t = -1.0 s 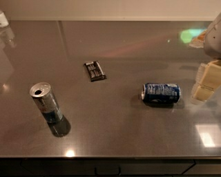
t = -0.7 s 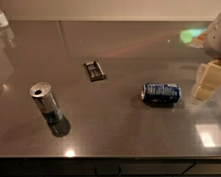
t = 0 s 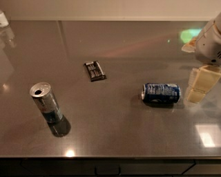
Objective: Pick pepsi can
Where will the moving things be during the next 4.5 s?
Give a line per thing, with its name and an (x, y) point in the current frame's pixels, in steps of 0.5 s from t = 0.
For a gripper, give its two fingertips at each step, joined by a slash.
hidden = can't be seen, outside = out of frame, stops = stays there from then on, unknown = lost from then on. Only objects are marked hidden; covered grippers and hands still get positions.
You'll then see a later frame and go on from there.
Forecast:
blue pepsi can: (161, 93) (161, 93) (161, 93) (161, 93) (161, 93) (161, 93) (161, 93) (161, 91) (162, 87) (162, 84)
robot gripper: (189, 105)/(183, 49) (180, 107)/(172, 55) (173, 110)/(164, 61) (169, 111)/(159, 66) (165, 113)/(155, 69) (164, 114)/(154, 72) (162, 109)/(155, 78) (160, 103)/(156, 82) (161, 98)/(157, 77) (161, 95)/(156, 74)

